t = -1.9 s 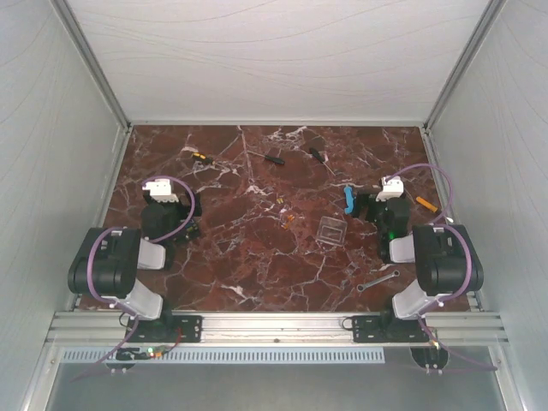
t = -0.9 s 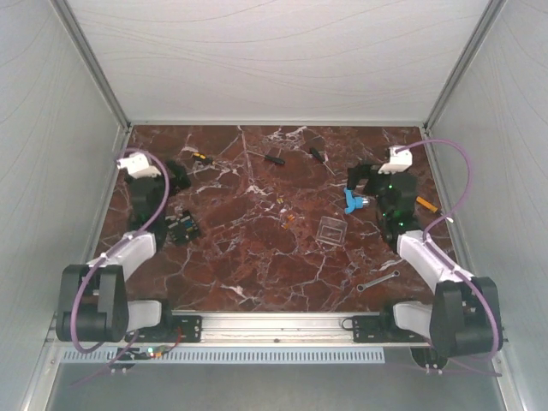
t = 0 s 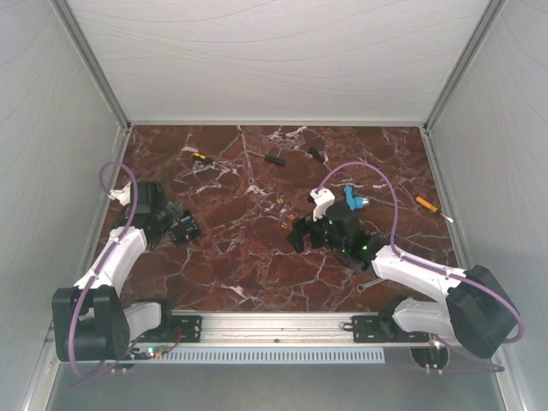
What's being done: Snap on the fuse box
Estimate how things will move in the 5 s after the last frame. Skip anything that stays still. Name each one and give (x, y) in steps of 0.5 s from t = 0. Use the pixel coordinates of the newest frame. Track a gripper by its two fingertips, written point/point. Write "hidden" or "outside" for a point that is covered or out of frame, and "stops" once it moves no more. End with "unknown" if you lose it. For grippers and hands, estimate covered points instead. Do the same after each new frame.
black fuse box base: (182, 228) (184, 224) (207, 222) (255, 229) (272, 232) (269, 235) (263, 236) (257, 237) (254, 239) (251, 242) (248, 244)
left gripper: (181, 216)/(170, 205) (176, 227)/(170, 217) (196, 227)/(195, 217) (242, 228)/(245, 218) (258, 230)/(264, 221) (253, 234)/(259, 222) (248, 238)/(252, 224) (243, 242)/(246, 226) (240, 243)/(241, 228) (237, 243)/(237, 230) (235, 243)/(233, 232)
right gripper: (299, 252)/(289, 236) (298, 253)/(288, 237) (297, 253)/(288, 237) (308, 245)/(300, 230) (313, 247)/(303, 233) (310, 246)/(300, 233) (297, 238)/(288, 229) (281, 230)/(272, 224) (278, 234)/(269, 228) (280, 243)/(271, 236) (281, 253)/(273, 245)

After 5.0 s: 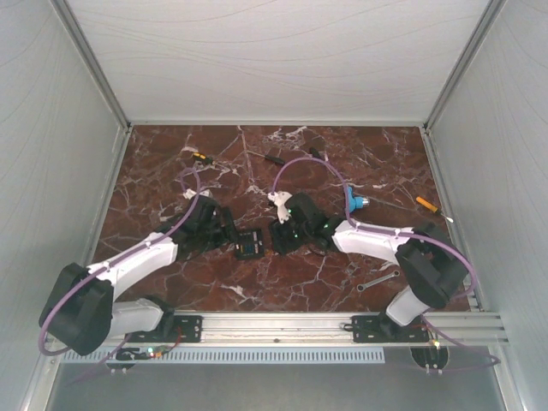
left gripper: (235, 243)/(233, 232) (234, 246)/(233, 233) (233, 248)/(233, 235) (233, 250)/(233, 235) (233, 251)/(234, 235) (232, 252)/(234, 235) (229, 253)/(234, 235) (225, 255)/(233, 235) (230, 257)/(238, 237) (236, 255)/(244, 238) (241, 254)/(248, 239)
right gripper: (282, 254)/(274, 247) (278, 256)/(270, 247) (275, 258)/(266, 248) (273, 260)/(264, 249) (274, 261)/(265, 251) (275, 261)/(267, 250) (279, 258)/(270, 246) (282, 254)/(274, 241) (295, 246)/(287, 231) (293, 242)/(286, 229) (290, 239)/(284, 227)

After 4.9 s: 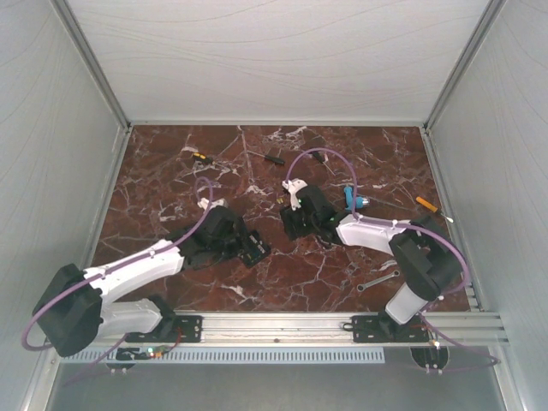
left gripper: (241, 254)/(248, 239) (241, 254)/(248, 240) (242, 254)/(248, 241) (241, 251)/(247, 239) (240, 246)/(248, 236) (243, 237)/(250, 231) (252, 231)/(256, 227) (259, 229)/(262, 226) (253, 233)/(257, 229) (238, 250)/(246, 238) (229, 271)/(239, 249)
right gripper: (291, 239)/(285, 227) (288, 242)/(280, 227) (285, 244)/(275, 228) (286, 246)/(275, 229) (289, 247)/(277, 230) (290, 245)/(279, 231) (283, 240)/(275, 231) (279, 239)/(271, 232) (282, 247)/(272, 236) (277, 253)/(267, 241) (271, 252)/(260, 239)

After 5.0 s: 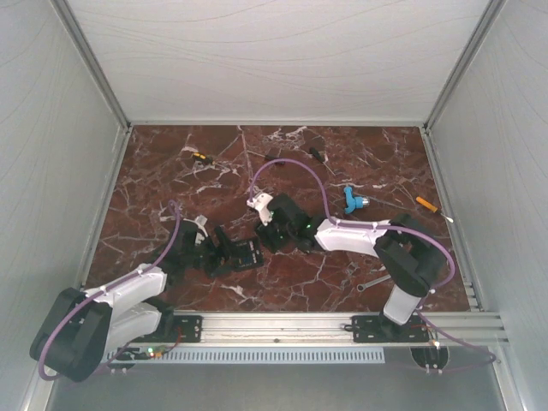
left gripper: (229, 271)/(239, 249) (229, 271)/(240, 249) (230, 271)/(241, 249) (231, 271)/(242, 248) (236, 270)/(245, 249) (242, 269)/(249, 249) (242, 268)/(250, 248) (242, 267)/(251, 247) (247, 259)/(256, 244) (263, 245)/(267, 238) (272, 236)/(274, 232)
right gripper: (271, 252)/(260, 239) (270, 250)/(259, 241) (270, 247)/(259, 239) (271, 245)/(260, 235) (280, 240)/(270, 230) (290, 234)/(282, 226) (289, 235)/(280, 227) (288, 236)/(279, 228) (286, 233)/(278, 226) (282, 225)/(276, 220) (277, 222)/(273, 216)

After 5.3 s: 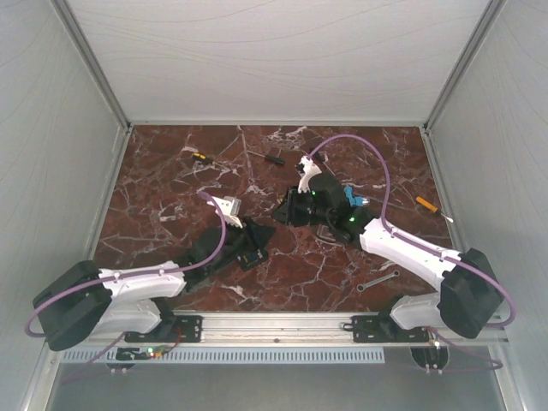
left gripper: (274, 231)/(276, 228) (276, 228)/(277, 225) (276, 227)/(277, 224) (276, 227)/(277, 225) (272, 230)/(273, 227) (265, 232)/(266, 229) (252, 231)/(254, 228) (239, 230)/(242, 227) (244, 233)/(246, 229) (251, 237)/(254, 233) (261, 239)/(264, 234)
right gripper: (275, 219)/(272, 215) (274, 221)/(271, 218) (274, 221)/(271, 218) (274, 222)/(272, 218) (281, 224)/(277, 219) (285, 228)/(280, 222) (281, 233)/(275, 228) (276, 238)/(269, 235) (278, 235)/(272, 231) (281, 230)/(276, 225) (283, 225)/(279, 219)

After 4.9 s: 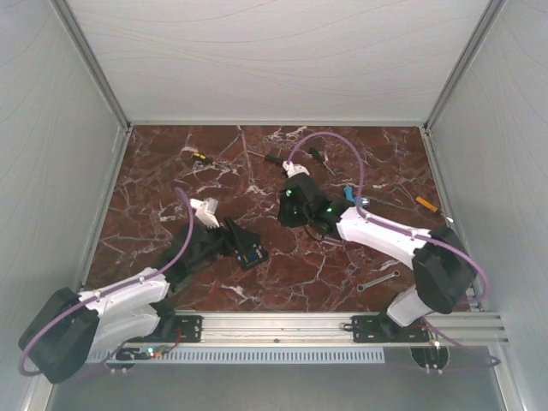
small orange blade fuse: hidden hidden hidden hidden (277, 212) (273, 224) hidden hidden hidden (277, 235) hidden
left gripper: (258, 241)/(260, 235) (280, 232)/(282, 229) (283, 224)/(284, 221) (283, 223)/(284, 220) (276, 218)/(276, 215) (272, 229)/(272, 226) (273, 232)/(273, 228) (274, 234)/(274, 231) (275, 236)/(275, 232) (270, 236)/(271, 232) (254, 235)/(257, 231)
right gripper: (283, 226)/(279, 220) (283, 218)/(279, 214) (282, 218)/(279, 215) (282, 218)/(279, 215) (293, 211)/(291, 207) (287, 219)/(292, 207) (283, 225)/(287, 215) (279, 230)/(282, 222) (276, 232)/(277, 228) stops

